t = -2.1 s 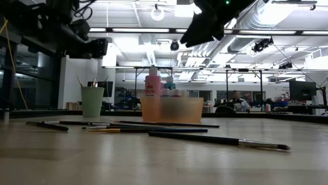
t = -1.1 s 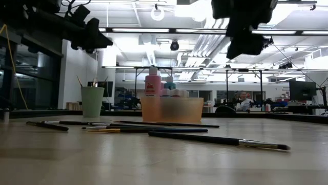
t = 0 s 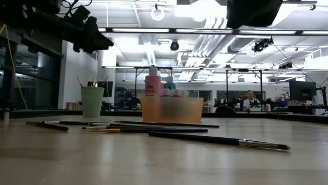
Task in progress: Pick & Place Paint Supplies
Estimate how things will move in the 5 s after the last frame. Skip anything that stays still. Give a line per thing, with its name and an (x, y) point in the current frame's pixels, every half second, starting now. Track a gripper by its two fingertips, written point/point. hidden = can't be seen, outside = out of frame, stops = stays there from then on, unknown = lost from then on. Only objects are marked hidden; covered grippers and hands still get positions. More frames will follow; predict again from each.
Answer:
robot's right gripper: outside/(229, 25) (237, 35)/(235, 64) (226, 72)/(229, 87) (270, 141)/(264, 139) (269, 148)/(262, 143) (290, 152)/(280, 143) (294, 154)/(286, 147) (310, 159)/(295, 152) (287, 155)/(279, 150) (289, 173)/(283, 166) (289, 170)/(288, 169)

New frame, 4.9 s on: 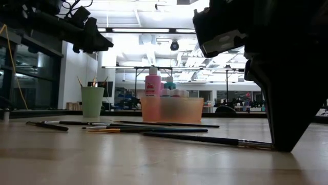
thick black paintbrush with silver ferrule: (217, 140) (215, 140) (221, 126) (216, 79) (168, 62) (134, 56) (117, 47) (104, 37) (104, 38) (104, 38) (106, 41)
robot's left gripper: (108, 49)/(113, 45) (108, 49)/(113, 46) (108, 49)/(113, 45) (115, 38)/(116, 31) (118, 36)/(117, 25) (126, 44)/(125, 33) (119, 44)/(116, 32) (117, 41)/(113, 28) (118, 34)/(117, 31) (118, 32)/(118, 32) (119, 34)/(118, 33)
robot's right gripper: (288, 170)/(288, 169) (278, 149)/(278, 149) (275, 127)/(275, 127) (226, 81)/(226, 81) (180, 54)/(180, 54) (153, 54)/(153, 54) (137, 40)/(137, 40) (127, 29)/(127, 29) (126, 27)/(126, 27) (126, 25)/(126, 25) (138, 32)/(137, 18)

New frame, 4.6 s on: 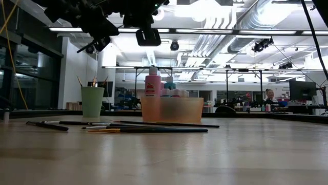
thick black paintbrush with silver ferrule: (104, 38) (106, 42) (108, 41) (106, 44) (108, 48) (102, 61) (96, 73) (96, 75) (95, 79) (95, 90) (94, 97)
robot's left gripper: (118, 32)/(118, 31) (120, 36)/(119, 36) (120, 36)/(120, 36) (116, 38)/(116, 38) (117, 42)/(117, 42) (106, 52)/(106, 52) (101, 65)/(101, 65) (103, 60)/(103, 60) (98, 67)/(102, 67) (96, 66)/(103, 66) (105, 60)/(111, 60)
robot's right gripper: (127, 25)/(127, 24) (140, 33)/(140, 17) (179, 49)/(185, 42) (205, 48)/(213, 47) (214, 35)/(214, 45) (214, 33)/(212, 42) (212, 29)/(213, 35) (210, 32)/(212, 37) (209, 37)/(212, 41) (209, 38)/(212, 42) (208, 56)/(209, 59)

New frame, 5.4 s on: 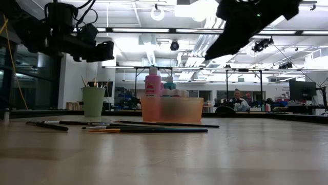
thin black paintbrush with gold ferrule: (177, 124) (177, 124) (177, 124) (178, 124) (181, 125) (185, 125) (190, 125) (201, 125) (211, 124) (215, 124) (217, 123)
robot's right gripper: (206, 55)/(205, 59) (180, 81)/(180, 83) (161, 103)/(161, 103) (159, 118)/(159, 118) (159, 119)/(159, 119) (164, 124)/(164, 124) (175, 129)/(175, 129) (190, 112)/(190, 112) (180, 88)/(181, 89) (180, 110)/(183, 111) (183, 119)/(187, 118)

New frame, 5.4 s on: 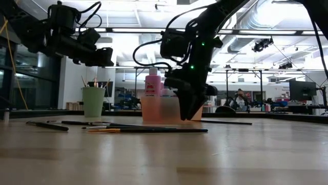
thin black paintbrush with gold ferrule: (218, 122) (219, 122) (219, 122) (220, 123) (222, 123) (224, 124) (228, 126) (237, 127) (241, 127) stops
robot's right gripper: (185, 119)/(190, 119) (202, 113)/(207, 111) (207, 117)/(211, 115) (213, 125)/(216, 124) (221, 129)/(221, 126) (220, 128)/(216, 124) (198, 122)/(195, 120) (216, 118)/(210, 117) (243, 116)/(224, 113) (223, 118)/(208, 114) (229, 133)/(213, 129)

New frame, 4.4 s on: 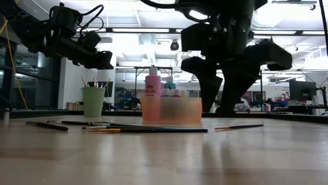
thin black paintbrush with gold ferrule: (239, 127) (240, 127) (241, 127) (240, 127) (238, 127) (244, 127) (224, 119) (204, 111) (182, 101) (161, 83) (147, 63)
robot's left gripper: (107, 67)/(113, 68) (107, 67)/(113, 68) (107, 68)/(112, 69) (107, 68)/(112, 69) (107, 69)/(112, 69) (107, 69)/(112, 69) (107, 69)/(112, 69) (107, 69)/(112, 69) (109, 70)/(114, 70) (108, 64)/(112, 64) (118, 52)/(119, 51)
robot's right gripper: (222, 115)/(207, 111) (227, 134)/(211, 130) (235, 133)/(218, 130) (227, 133)/(218, 131) (222, 134)/(217, 133) (217, 134)/(216, 133) (196, 116)/(196, 116) (174, 97)/(174, 97) (151, 79)/(151, 79) (149, 56)/(149, 56) (142, 29)/(142, 29)

